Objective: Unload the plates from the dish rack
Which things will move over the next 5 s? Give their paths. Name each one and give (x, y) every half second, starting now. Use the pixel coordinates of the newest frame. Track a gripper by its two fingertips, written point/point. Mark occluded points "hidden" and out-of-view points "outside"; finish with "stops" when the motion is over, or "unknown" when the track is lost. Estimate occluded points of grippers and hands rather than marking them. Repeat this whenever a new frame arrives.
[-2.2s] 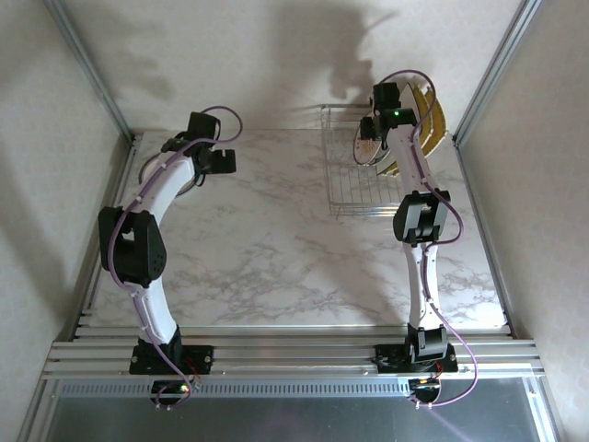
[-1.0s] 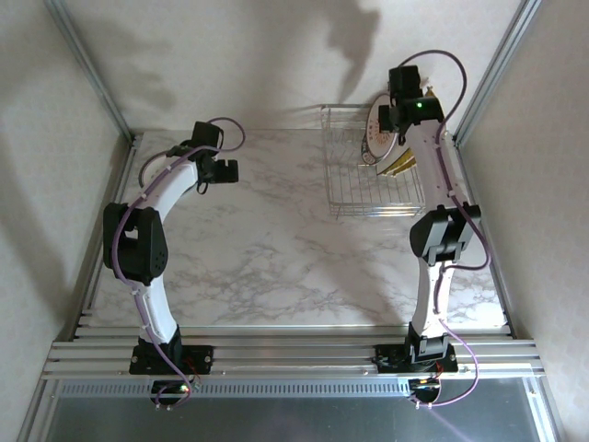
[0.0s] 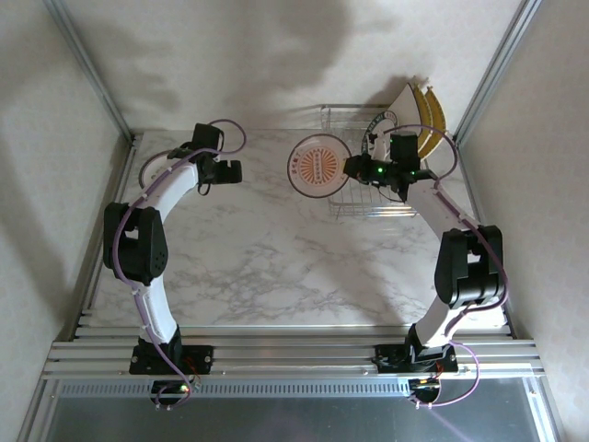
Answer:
round plate with orange sunburst pattern: (319, 166) (309, 163) (301, 163) (293, 163) (263, 163) (189, 151) (179, 157) (170, 163) (161, 169) (164, 175) (166, 176)
robot's left gripper: (204, 176)/(235, 175) (247, 163)/(267, 157) (270, 167)/(276, 164) (274, 166)/(275, 166) (243, 169)/(243, 169) (174, 165)/(175, 165) (148, 186)/(149, 185) (154, 188)/(154, 187) (154, 183)/(154, 182) (153, 191)/(157, 182) (146, 196)/(163, 177)
robot's right gripper: (342, 167)/(343, 168) (332, 166)/(333, 166) (314, 160)/(315, 161) (304, 156)/(317, 164) (341, 149)/(371, 153) (379, 169)/(412, 166) (377, 169)/(410, 167) (375, 171)/(409, 168) (374, 169)/(407, 166) stops

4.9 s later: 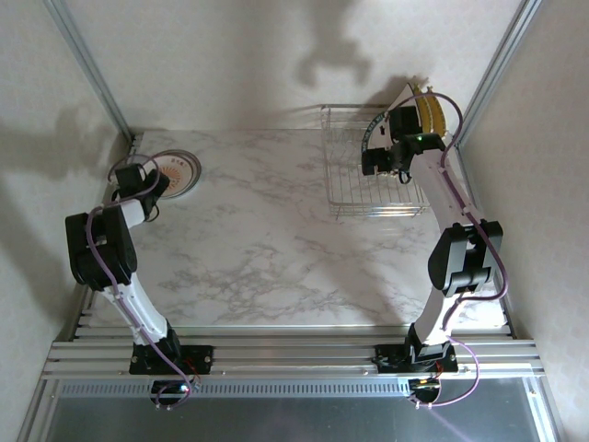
round plate with green lettered rim: (379, 138) (379, 138) (379, 138) (379, 138) (378, 138) (377, 136) (381, 132) (377, 123) (349, 141) (327, 156) (315, 157)
robot's left gripper: (147, 196)/(161, 179) (151, 190)/(178, 175) (187, 158)/(220, 153) (194, 167)/(226, 164) (196, 168)/(227, 165) (197, 168)/(228, 165) (197, 168)/(228, 166) (198, 173)/(229, 170) (200, 174)/(231, 171) (205, 176)/(235, 173) (251, 165)/(270, 159)
robot's right gripper: (371, 166)/(404, 164) (370, 160)/(403, 157) (370, 135)/(402, 132) (371, 133)/(402, 130) (373, 135)/(395, 133) (382, 133)/(387, 133) (386, 132)/(388, 131) (394, 114)/(396, 114) (367, 143)/(369, 143) (343, 162)/(344, 163) (335, 161)/(336, 162)

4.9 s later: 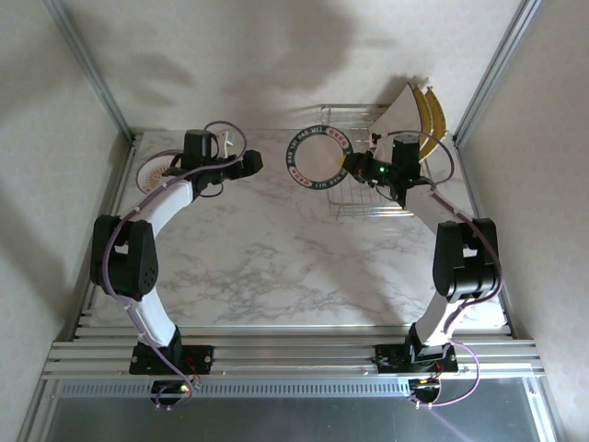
round plate with green lettered rim: (319, 157) (300, 157) (298, 156) (240, 154) (182, 152) (167, 167) (160, 171) (159, 172) (162, 172) (165, 171) (168, 169)
robot's left gripper: (239, 167)/(262, 161) (278, 167)/(286, 163) (281, 162)/(282, 161) (226, 166)/(227, 165) (165, 165)/(166, 164) (160, 181)/(160, 180) (153, 184)/(153, 183) (152, 184)/(153, 180) (151, 183)/(158, 172) (153, 186)/(168, 172) (151, 187)/(168, 173)
robot's right gripper: (339, 163)/(339, 164) (320, 162)/(320, 162) (312, 152)/(322, 162) (351, 140)/(383, 142) (382, 168)/(416, 167) (382, 168)/(415, 167) (380, 170)/(413, 169) (377, 169)/(409, 168) stops

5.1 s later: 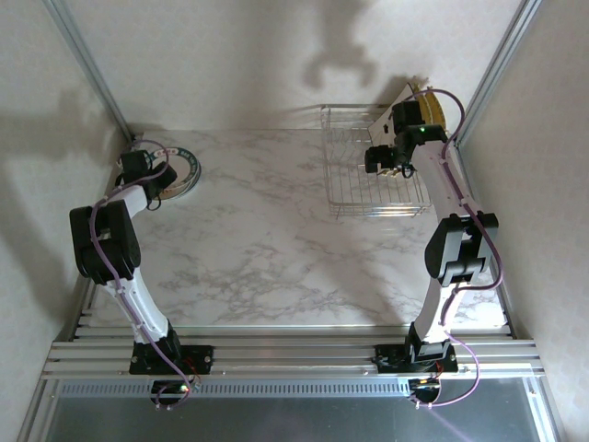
robot's left gripper: (151, 187)/(168, 173) (151, 186)/(167, 171) (154, 186)/(167, 174) (158, 186)/(167, 178) (160, 186)/(166, 181) (161, 185)/(164, 182) (159, 182)/(162, 180) (152, 182)/(155, 179) (144, 189)/(150, 183) (152, 163)/(182, 150) (179, 168)/(211, 163)
robot's right gripper: (374, 166)/(406, 165) (374, 163)/(407, 161) (374, 162)/(407, 160) (374, 162)/(407, 160) (373, 163)/(406, 161) (373, 163)/(406, 161) (373, 163)/(406, 161) (373, 163)/(406, 161) (371, 163)/(404, 161) (379, 146)/(413, 145) (394, 122)/(427, 122)

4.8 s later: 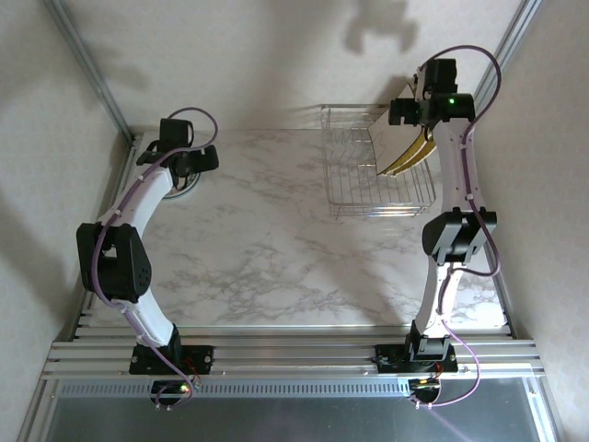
white square plate with dark edge: (396, 130) (396, 130) (395, 129) (390, 127) (389, 128) (388, 128) (394, 116) (363, 106) (332, 122) (304, 145) (290, 150)
robot's left gripper: (178, 163)/(209, 157) (183, 174)/(215, 169) (183, 175)/(215, 171) (184, 177)/(215, 172) (184, 177)/(215, 172) (185, 179)/(216, 174) (186, 185)/(217, 181) (187, 186)/(218, 182) (190, 186)/(221, 181) (220, 178)/(244, 170) (242, 170)/(250, 160)
robot's right gripper: (398, 115)/(432, 116) (391, 126)/(423, 127) (395, 124)/(417, 125) (404, 120)/(411, 121) (405, 120)/(407, 120) (406, 121)/(408, 121) (416, 108)/(418, 108) (399, 102)/(401, 102) (349, 154)/(350, 155) (342, 157)/(342, 158) (327, 152)/(327, 153)

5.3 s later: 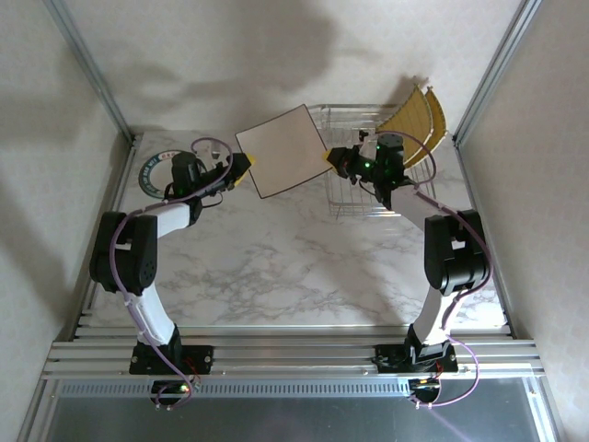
white square plate with dark edge: (283, 151) (278, 149) (272, 149) (272, 151) (261, 155) (238, 160) (240, 171) (242, 169) (240, 172) stops
robot's left gripper: (247, 170)/(254, 161) (248, 168)/(253, 162) (251, 167)/(253, 164) (250, 166)/(251, 166) (245, 173)/(246, 173) (228, 177)/(228, 177) (239, 190)/(240, 189) (242, 189)/(243, 188) (240, 193)/(241, 184) (242, 196)/(248, 171) (242, 208)/(257, 184)
robot's right gripper: (323, 155)/(324, 156) (318, 153)/(319, 154) (314, 149)/(314, 150) (308, 144)/(312, 153) (321, 129)/(340, 139) (355, 147)/(387, 146) (360, 153)/(392, 151) stops

